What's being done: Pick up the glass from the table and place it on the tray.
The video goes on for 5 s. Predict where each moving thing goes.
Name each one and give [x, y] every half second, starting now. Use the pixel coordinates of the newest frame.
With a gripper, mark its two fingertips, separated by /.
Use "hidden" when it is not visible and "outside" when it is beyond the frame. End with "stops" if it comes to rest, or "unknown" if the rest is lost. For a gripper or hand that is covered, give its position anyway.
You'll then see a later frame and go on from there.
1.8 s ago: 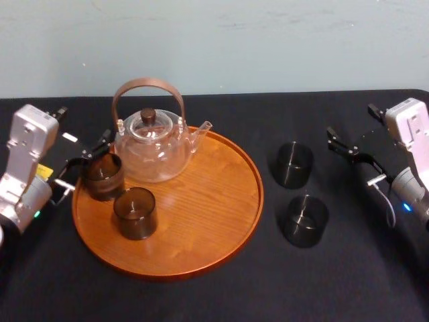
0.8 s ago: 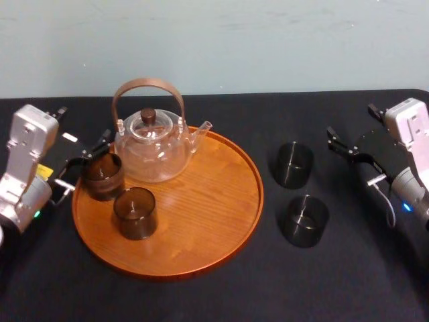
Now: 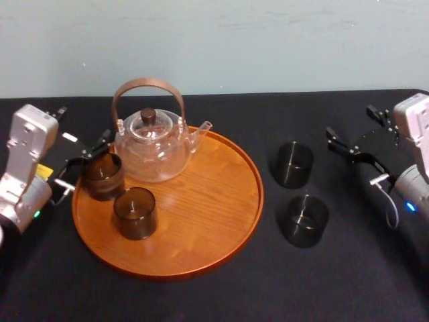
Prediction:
robot's right gripper: [331, 128]/[368, 109] [336, 140]/[372, 120] [339, 175]/[370, 151] [338, 215]/[363, 184] [333, 235]/[355, 201] [324, 232]/[346, 200] [311, 235]/[332, 204] [301, 232]/[323, 203] [295, 230]/[316, 202] [291, 228]/[312, 199] [292, 226]/[311, 200]

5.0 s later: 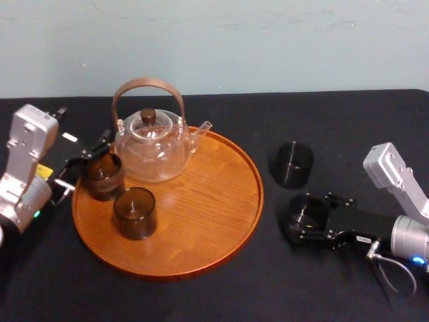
smoky glass cup: [306, 219] [308, 217] [290, 200] [267, 188] [226, 196] [211, 209] [204, 219] [203, 222] stops
robot's right gripper: [292, 226]/[311, 200] [292, 223]/[311, 197] [287, 201]/[304, 173] [251, 197]/[267, 167] [212, 207]/[226, 174] [195, 220]/[207, 186] [190, 231]/[202, 199] [191, 232]/[204, 200] [191, 234]/[205, 198] [191, 234]/[205, 199] [201, 232]/[214, 196]

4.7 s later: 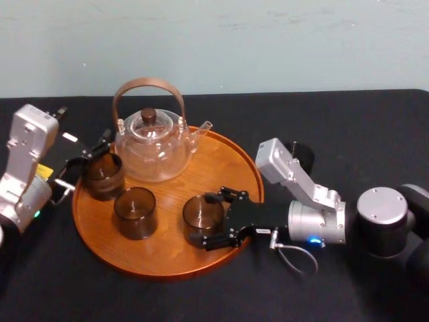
robot's right gripper: [192, 233]/[206, 198] [211, 233]/[224, 196] [251, 227]/[264, 190] [290, 197]/[312, 168] [315, 177]/[342, 157] [313, 179]/[340, 162] [296, 176]/[321, 159] [285, 169]/[310, 153] [278, 168]/[303, 152] stops

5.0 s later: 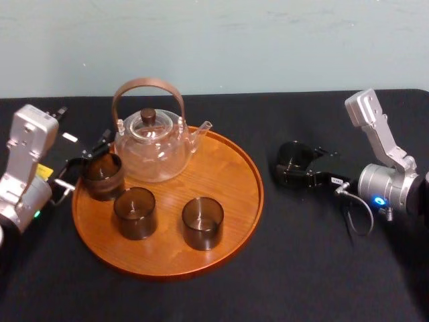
smoky glass cup: [294, 164] [298, 158] [278, 145] [257, 154] [237, 164] [228, 170] [228, 173] [227, 174] stops
robot's right gripper: [280, 167]/[303, 152] [283, 162]/[305, 145] [263, 151]/[282, 130] [231, 158]/[248, 134] [217, 171]/[234, 147] [215, 179]/[230, 155] [215, 180]/[231, 157] [215, 181]/[233, 156] [216, 181]/[233, 156] [236, 187]/[253, 160] [270, 178]/[288, 151]

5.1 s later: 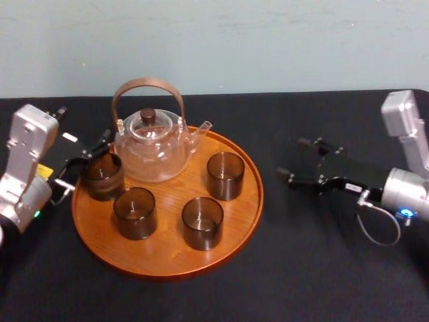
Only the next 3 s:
robot's right gripper: [278, 169]/[299, 143] [319, 136]/[351, 120] [324, 137]/[358, 123] stops

